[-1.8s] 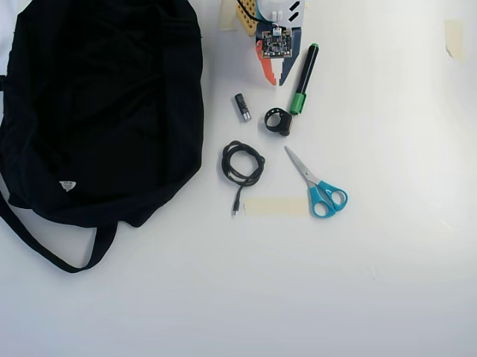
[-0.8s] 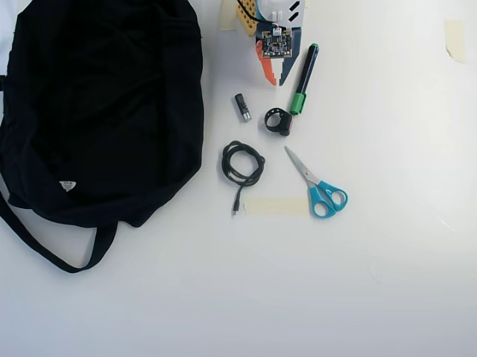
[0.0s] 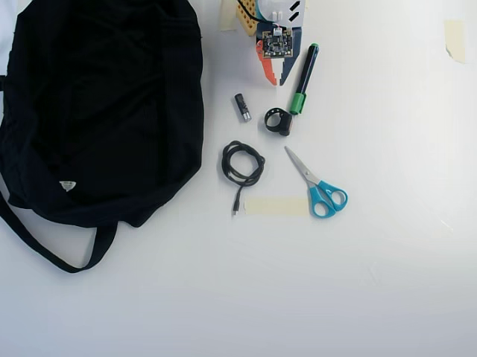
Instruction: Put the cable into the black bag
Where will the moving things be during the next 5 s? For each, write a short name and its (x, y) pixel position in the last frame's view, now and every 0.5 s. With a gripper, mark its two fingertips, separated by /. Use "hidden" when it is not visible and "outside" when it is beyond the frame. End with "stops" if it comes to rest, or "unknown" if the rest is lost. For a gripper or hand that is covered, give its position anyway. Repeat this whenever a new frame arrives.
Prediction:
gripper: (274, 88)/(275, 88) (280, 103)/(280, 103) (295, 136)/(295, 136) (319, 204)/(320, 203) (334, 231)/(334, 231) (334, 230)/(335, 230) (322, 226)/(323, 226) (306, 177)/(307, 177) (297, 127)/(297, 127) (295, 119)/(295, 120) (295, 118)/(296, 118)

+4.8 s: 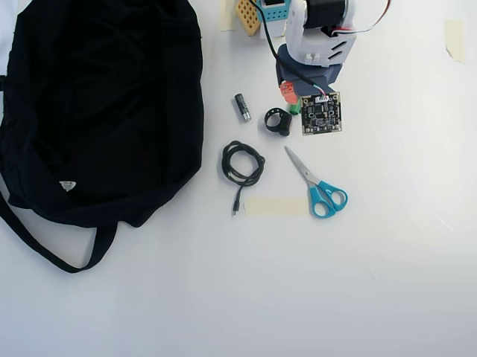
gripper: (295, 119)/(296, 119) (292, 118)/(293, 119) (279, 122)/(279, 123) (271, 141)/(271, 141) (259, 154)/(259, 154) (247, 165)/(249, 168) (244, 166)/(263, 188) (244, 170)/(264, 194) (243, 174)/(265, 197) (243, 174)/(268, 198) (246, 174)/(271, 196)

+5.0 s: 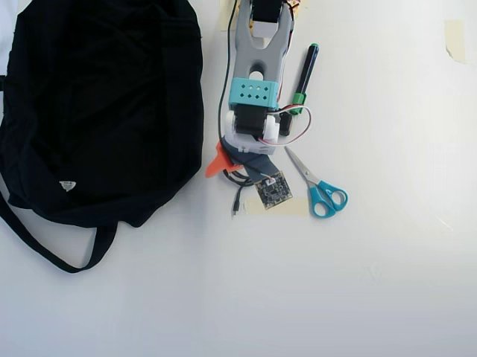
coiled black cable: (242, 169) (242, 169) (242, 169) (242, 169) (242, 169) (242, 169) (242, 169) (242, 169) (247, 167) (252, 165) (258, 163)
gripper: (246, 174)/(271, 196) (247, 173)/(272, 194) (246, 175)/(271, 196) (246, 175)/(272, 197) (245, 178)/(271, 199) (244, 178)/(267, 197) (244, 178)/(262, 194) (244, 178)/(262, 193) (244, 178)/(259, 191) (241, 178)/(250, 186) (241, 178)/(245, 181)

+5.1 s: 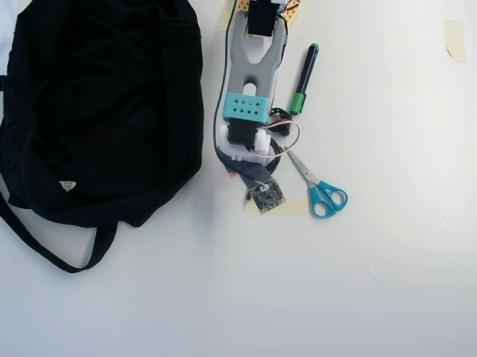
coiled black cable: (259, 162) (261, 162) (263, 159) (274, 153) (288, 145) (296, 118) (280, 93) (246, 87) (207, 86) (150, 72) (89, 46)
gripper: (241, 178)/(242, 179) (243, 178)/(243, 178) (243, 172)/(243, 173) (250, 176)/(251, 176) (264, 171)/(265, 171) (267, 132)/(267, 132) (252, 105)/(252, 105) (224, 100)/(224, 100) (193, 102)/(193, 102) (130, 74)/(130, 75) (65, 40)/(65, 40)

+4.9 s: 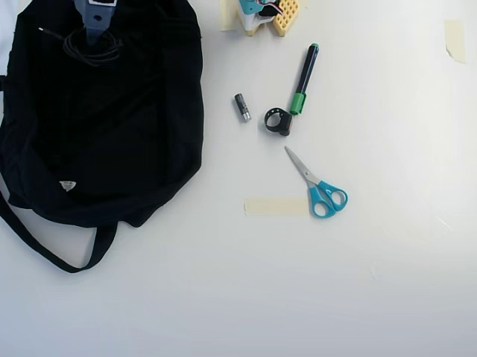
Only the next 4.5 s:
coiled black cable: (88, 45) (92, 49) (94, 54) stops
gripper: (72, 49)/(72, 49) (72, 55)/(66, 58) (83, 71)/(66, 82) (164, 129)/(164, 130) (267, 87)/(267, 87) (278, 77)/(278, 77) (272, 82)/(272, 82) (270, 86)/(270, 86) stops

